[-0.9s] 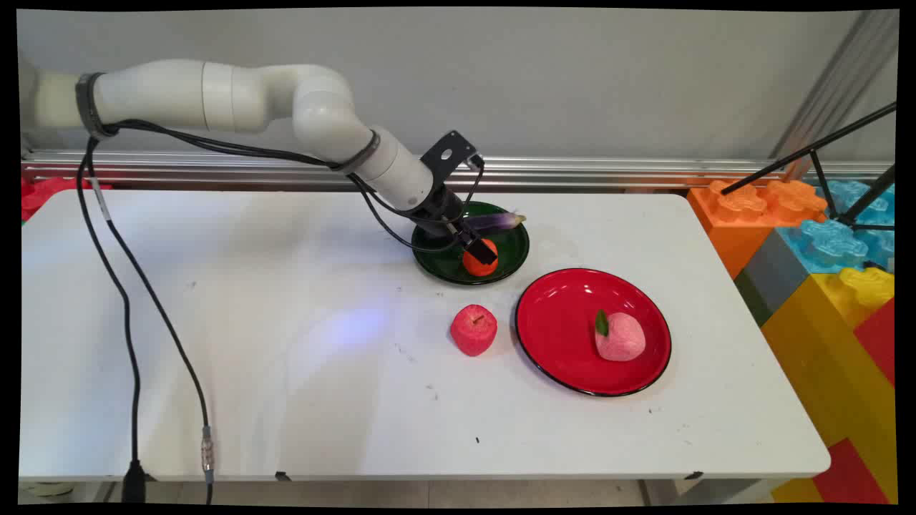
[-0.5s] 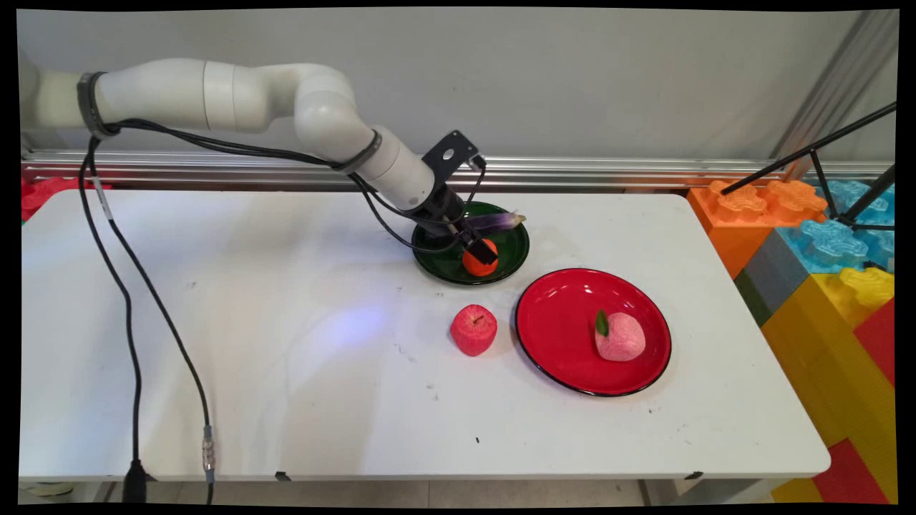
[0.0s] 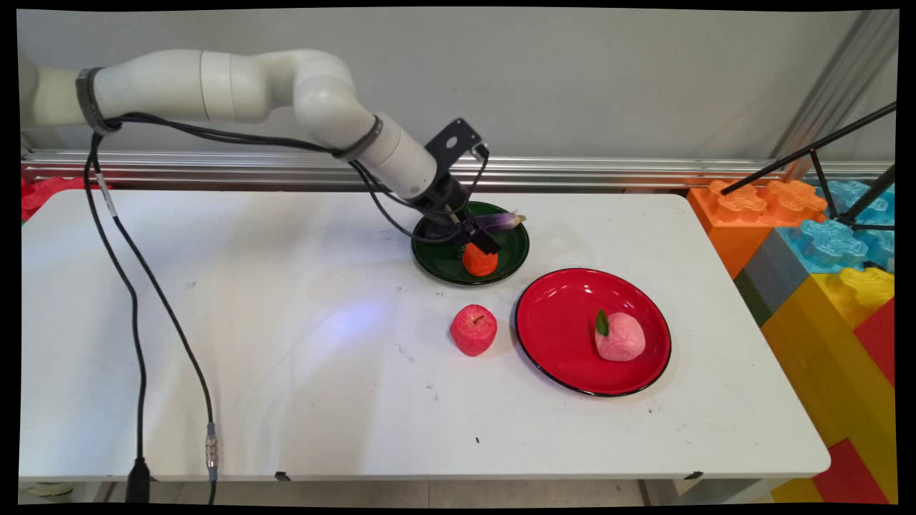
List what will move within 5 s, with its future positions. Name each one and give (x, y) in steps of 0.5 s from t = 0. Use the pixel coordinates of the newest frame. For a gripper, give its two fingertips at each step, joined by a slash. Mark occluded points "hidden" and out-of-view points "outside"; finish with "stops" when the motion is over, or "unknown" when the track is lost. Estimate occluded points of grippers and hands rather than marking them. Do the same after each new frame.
purple eggplant: (469, 227) (469, 227) (469, 227) (469, 227) (469, 227) (469, 227) (469, 227) (474, 218) (480, 206) (486, 194) (500, 183)
black robot gripper: (492, 252)/(485, 229) (475, 222)/(474, 201) (458, 217)/(458, 188) (445, 226)/(453, 191) (434, 234)/(450, 197) (427, 239)/(447, 203) (433, 240)/(447, 211) (440, 232)/(450, 207) (446, 221)/(454, 198) (452, 210)/(458, 189) (464, 202)/(469, 182)

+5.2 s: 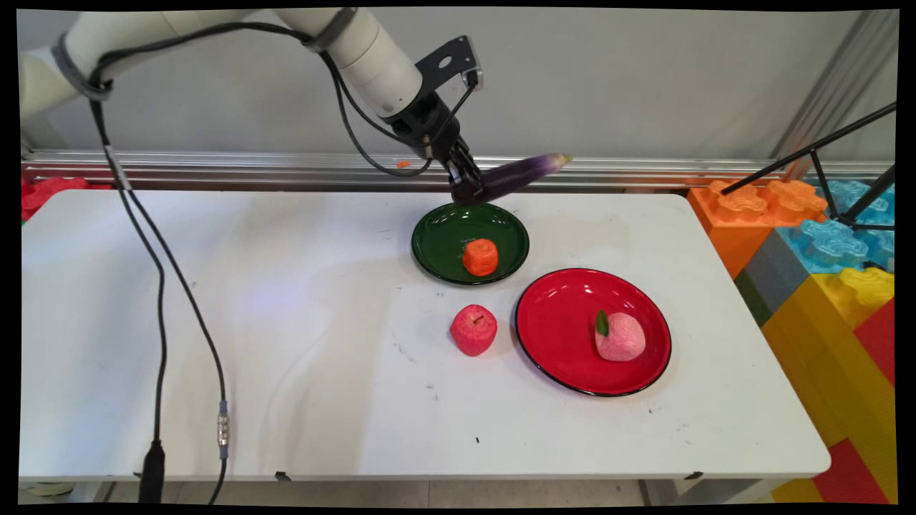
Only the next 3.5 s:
purple eggplant: (505, 179) (506, 224) (506, 269) (491, 317) (466, 367) (450, 393) (438, 405) (434, 412)
black robot gripper: (469, 199)/(474, 179) (465, 245)/(470, 224) (460, 291)/(465, 269) (442, 338)/(449, 315) (415, 385)/(424, 361) (397, 413)/(407, 384) (389, 422)/(400, 393) (388, 428)/(404, 392)

